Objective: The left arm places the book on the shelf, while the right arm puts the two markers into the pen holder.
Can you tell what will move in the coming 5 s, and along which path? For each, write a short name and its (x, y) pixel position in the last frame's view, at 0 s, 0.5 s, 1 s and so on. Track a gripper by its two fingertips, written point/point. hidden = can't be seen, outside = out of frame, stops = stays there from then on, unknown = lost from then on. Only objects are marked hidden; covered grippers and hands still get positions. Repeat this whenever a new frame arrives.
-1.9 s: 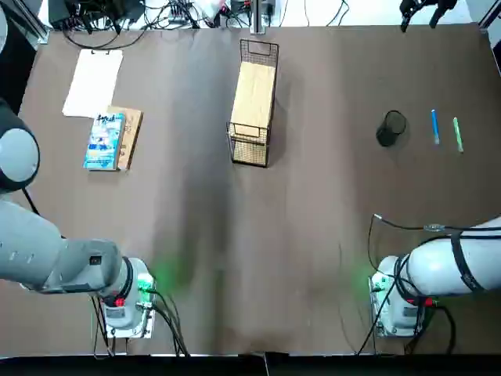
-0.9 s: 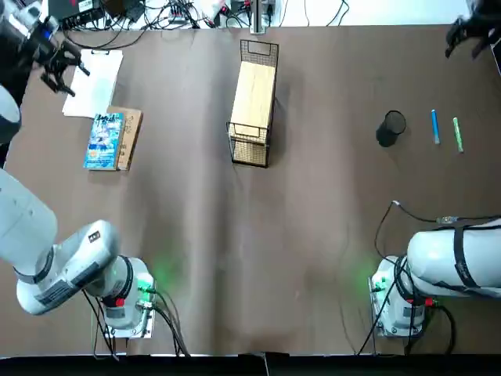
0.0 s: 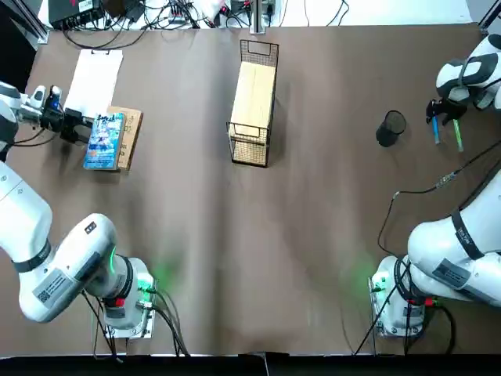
blue illustrated book: (104, 141) (104, 141) (105, 141) (104, 139) (102, 134) (103, 121) (106, 99) (133, 86) (177, 93) (198, 94) (221, 86)
blue marker: (435, 127) (435, 127) (435, 127) (433, 126) (426, 121) (409, 98) (400, 87) (397, 105) (389, 123) (393, 133) (390, 130)
left gripper: (90, 142)/(95, 124) (91, 139)/(96, 122) (95, 132)/(98, 128) (93, 129)/(95, 126) (87, 123)/(89, 119) (84, 112)/(86, 108) (85, 95)/(87, 89) (115, 78)/(117, 73) (159, 83)/(161, 78) (181, 81)/(183, 76) (204, 72)/(206, 68)
right gripper: (427, 122)/(444, 125) (430, 128)/(443, 130) (430, 123)/(438, 124) (427, 121)/(435, 121) (421, 115)/(426, 114) (403, 92)/(407, 90) (397, 81)/(398, 77) (396, 98)/(398, 94) (398, 102)/(395, 94) (406, 88)/(403, 82) (438, 85)/(435, 81)

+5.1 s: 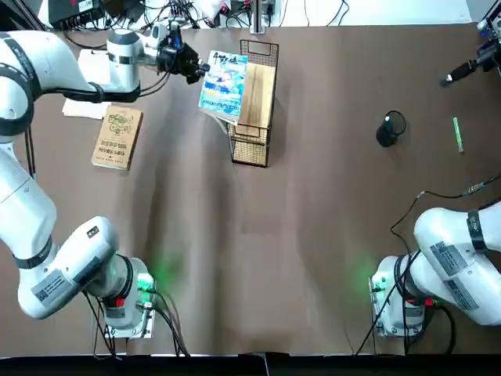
blue illustrated book: (224, 85) (231, 81) (237, 78) (243, 87) (245, 92) (246, 97) stops
green marker: (458, 135) (458, 135) (458, 135) (458, 135) (456, 134) (454, 132) (441, 105) (428, 80) (412, 86) (402, 98) (395, 117)
left gripper: (207, 71)/(209, 67) (213, 68)/(215, 63) (220, 64)/(222, 60) (226, 76)/(227, 71) (228, 83)/(230, 71) (230, 89)/(232, 70) (227, 91)/(229, 71) (227, 97)/(231, 77) (216, 98)/(219, 80) (189, 96)/(192, 79) (170, 94)/(180, 78)
right gripper: (442, 85)/(440, 81) (450, 99)/(456, 98) (459, 114)/(473, 116) (454, 126)/(464, 129) (452, 128)/(460, 129) (450, 127)/(455, 126) (437, 100)/(440, 98) (426, 75)/(429, 72) (412, 81)/(413, 78) (403, 95)/(404, 91) (410, 97)/(404, 91)

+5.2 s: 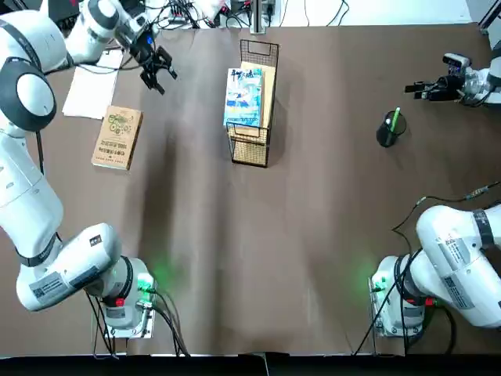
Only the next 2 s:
left gripper: (163, 93)/(176, 78) (129, 37)/(149, 24) (91, 33)/(116, 28) (88, 32)/(116, 30) (101, 36)/(129, 32)
right gripper: (414, 96)/(405, 89) (422, 78)/(419, 75) (424, 63)/(413, 56) (435, 52)/(415, 49) (444, 38)/(419, 40)

